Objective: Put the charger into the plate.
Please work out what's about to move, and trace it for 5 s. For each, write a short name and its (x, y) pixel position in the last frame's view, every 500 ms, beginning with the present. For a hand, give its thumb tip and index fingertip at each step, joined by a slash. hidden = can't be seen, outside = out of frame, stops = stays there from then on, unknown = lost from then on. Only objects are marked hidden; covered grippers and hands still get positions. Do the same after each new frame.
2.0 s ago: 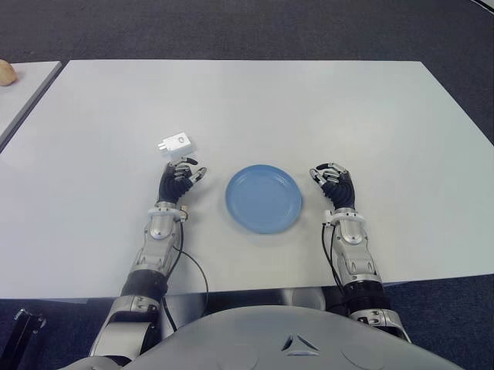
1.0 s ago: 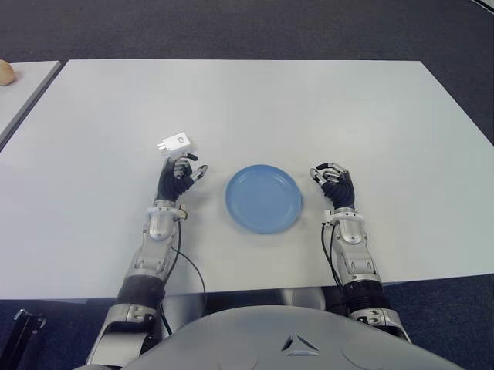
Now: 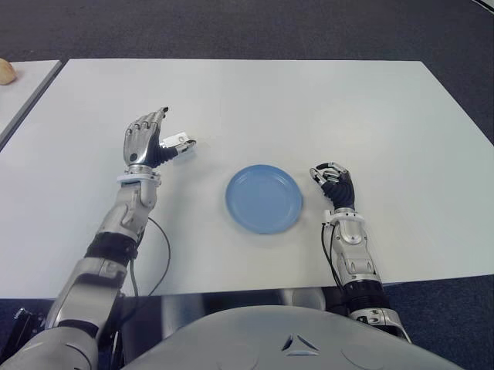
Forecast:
white charger: (177, 145) (177, 145) (177, 145) (177, 145) (177, 145) (177, 145) (176, 146) (175, 150) (169, 152) stops
left robot hand: (195, 142)/(168, 108) (198, 140)/(172, 109) (201, 146)/(178, 118) (202, 154)/(182, 127) (203, 161)/(185, 133) (202, 162)/(185, 134) (201, 163)/(180, 135) (191, 162)/(169, 138) (185, 161)/(162, 140) stops

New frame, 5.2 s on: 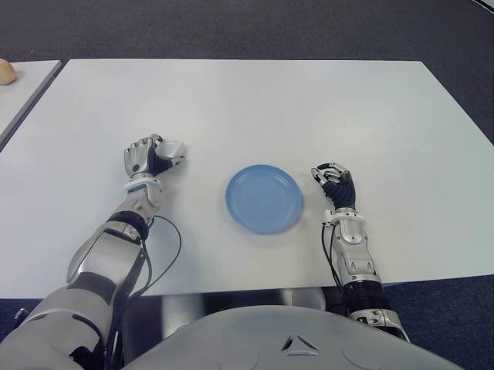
white charger: (170, 150) (192, 143) (214, 136) (237, 138) (259, 153) (271, 181) (266, 192) (263, 195) stops
left robot hand: (184, 156)/(162, 140) (206, 151)/(186, 131) (227, 146)/(209, 122) (248, 151)/(233, 123) (268, 169)/(257, 138) (277, 197)/(272, 165) (271, 207)/(268, 175) (266, 209)/(266, 177) (265, 207)/(271, 169) (264, 203)/(274, 156) (267, 189)/(262, 141)

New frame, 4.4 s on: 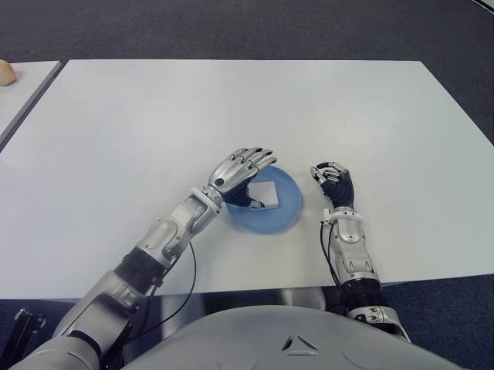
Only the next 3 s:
left robot hand: (264, 206)/(276, 160) (266, 192)/(264, 144) (257, 175)/(241, 130) (218, 161)/(199, 135) (208, 168)/(195, 152) (206, 165)/(196, 158) (206, 164)/(197, 159)

